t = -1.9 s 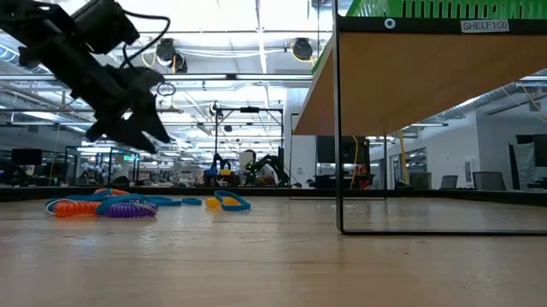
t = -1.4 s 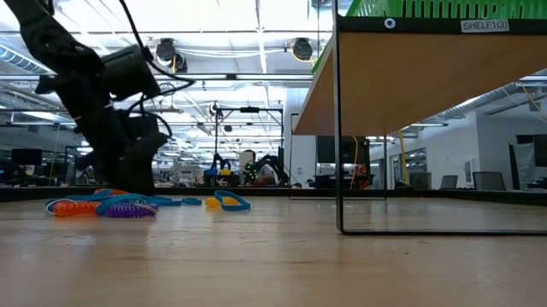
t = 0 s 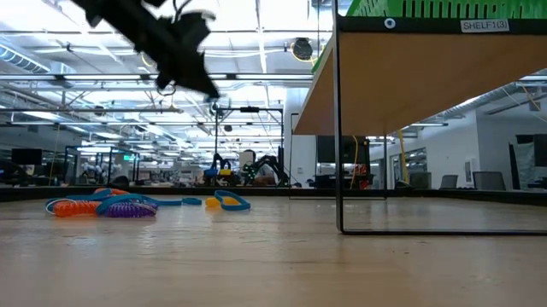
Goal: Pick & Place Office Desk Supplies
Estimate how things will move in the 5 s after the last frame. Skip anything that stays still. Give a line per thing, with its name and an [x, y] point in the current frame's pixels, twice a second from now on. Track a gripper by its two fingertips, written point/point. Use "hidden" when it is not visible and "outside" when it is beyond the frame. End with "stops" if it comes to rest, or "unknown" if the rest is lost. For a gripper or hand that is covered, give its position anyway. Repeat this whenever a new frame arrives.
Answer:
blue rubber band: [211, 97] [257, 31] hidden hidden hidden hidden hidden hidden hidden hidden hidden
robot's left gripper: [222, 96]/[222, 96] outside outside outside outside outside outside outside [240, 29]/[247, 13] [209, 64]/[217, 46] [212, 66]/[220, 50]
robot's right gripper: [357, 21]/[349, 34] [340, 28]/[334, 40] [329, 11]/[320, 33] outside/[304, 24] [312, 10]/[302, 36] [309, 16]/[307, 21] [308, 20]/[308, 20] [320, 26]/[320, 27] [355, 39]/[355, 39] [360, 47]/[359, 48] [362, 37]/[355, 47]

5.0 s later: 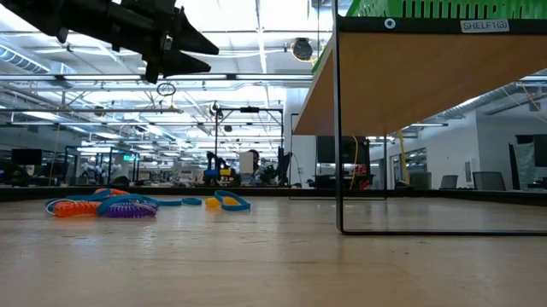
orange spiral keychain: [113, 195] [113, 195] [113, 195] [113, 196] [118, 194] [127, 192] [129, 192] [131, 193] [139, 195] [150, 199] [150, 199]
robot's left gripper: [212, 66]/[220, 50] [203, 95]/[210, 80] [137, 162]/[148, 149] [103, 201]/[117, 197] [107, 201]/[112, 200] [144, 168]/[145, 167] [169, 116]/[170, 113] [131, 166]/[134, 163] [131, 193]/[136, 190] [167, 169]/[169, 160] [154, 181]/[158, 179]

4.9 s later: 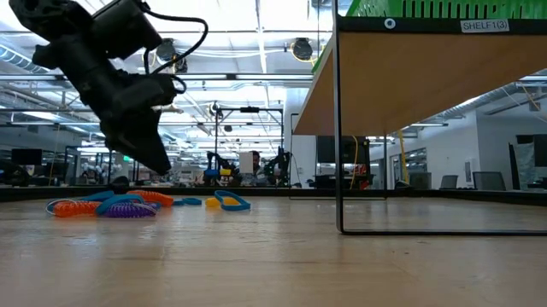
blue rubber band: [150, 200] [150, 200] [147, 200] [147, 200] [147, 200] [153, 192] [185, 152] [223, 95] [255, 31] [271, 4] [278, 2]
robot's left gripper: [167, 173]/[171, 170] [135, 191]/[142, 190] [134, 200]/[144, 199] [145, 196]/[155, 194] [141, 199]/[151, 197] [145, 197]/[146, 197] [185, 144]/[185, 144] [213, 100]/[214, 99] [258, 24]/[258, 23] outside outside
robot's right gripper: [363, 38]/[355, 48] [363, 37]/[355, 47] [363, 37]/[355, 47] [363, 37]/[355, 47] [363, 37]/[355, 47] [363, 37]/[355, 47] [363, 37]/[355, 47] [351, 17]/[344, 29] [320, 16]/[313, 31] [287, 5]/[281, 34] [279, 10]/[274, 36]

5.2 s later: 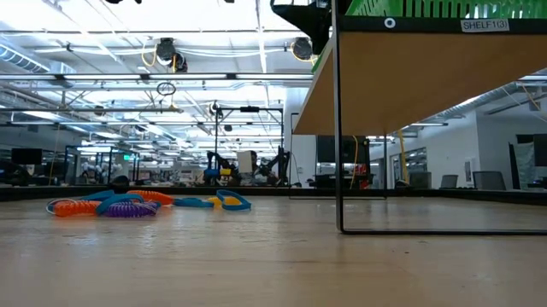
blue rubber band: [280, 1] [282, 4] [296, 6] [324, 4] [341, 4] hidden hidden hidden hidden hidden hidden
small blue rubber band: [191, 201] [191, 201] [191, 201] [191, 201] [191, 201] [191, 201] [191, 201] [191, 201] [191, 201] [190, 200] [224, 115]
robot's left gripper: outside outside outside [239, 25]/[249, 14] [241, 43]/[251, 36] [238, 52]/[247, 45] [209, 104]/[220, 100] [191, 180]/[213, 178] [177, 211]/[196, 213] [183, 211]/[184, 212] [213, 131]/[213, 131]
robot's right gripper: [278, 11]/[275, 30] [277, 15]/[276, 16] [286, 19]/[285, 19] [334, 37]/[334, 37] [349, 51]/[349, 51] [363, 48]/[355, 59] [382, 11]/[370, 26] outside/[367, 3] outside/[367, 4] outside/[366, 6] outside/[363, 9]

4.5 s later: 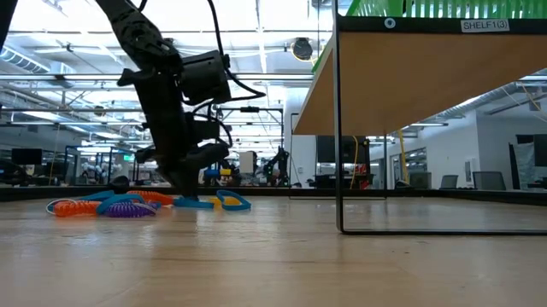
small blue rubber band: [190, 200] [224, 115] [258, 30] hidden hidden [272, 5] [271, 11] [271, 14] hidden hidden hidden
robot's left gripper: [183, 211]/[184, 212] [213, 131]/[213, 131] [261, 21]/[261, 21] outside outside outside outside outside [233, 2]/outside [217, 57]/[221, 40] [217, 69]/[222, 53]
robot's right gripper: outside/[366, 6] outside/[363, 9] outside/[349, 9] [307, 9]/[301, 29] [275, 4]/[271, 25] [269, 18]/[267, 28] [268, 23]/[268, 23] [271, 26]/[271, 26] outside [368, 12]/[368, 12] [366, 44]/[366, 45]

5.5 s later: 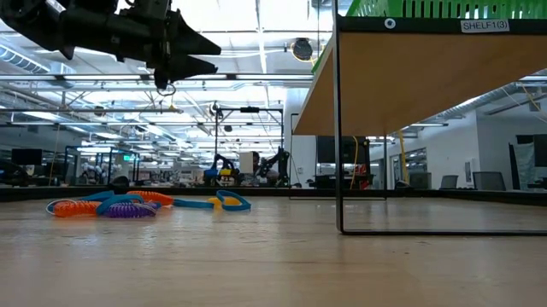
orange spiral keychain: [150, 199] [150, 199] [150, 199] [150, 199] [149, 198] [149, 199] [150, 192] [191, 126] [240, 25] [285, 0] [299, 0]
robot's left gripper: [218, 66]/[222, 49] [218, 67]/[222, 50] [213, 82]/[214, 61] [175, 162]/[180, 140] [155, 208]/[165, 192] [153, 212]/[159, 203] [162, 196]/[164, 192] [197, 132]/[197, 128] [242, 11]/[241, 6] outside outside
robot's right gripper: [367, 43]/[365, 46] [370, 40]/[362, 49] [371, 39]/[361, 51] [371, 39]/[361, 50] [371, 39]/[361, 50] [371, 39]/[361, 50] [371, 40]/[361, 50] [370, 40]/[360, 50] [338, 17]/[331, 28] [315, 10]/[309, 21] [314, 1]/[305, 13]

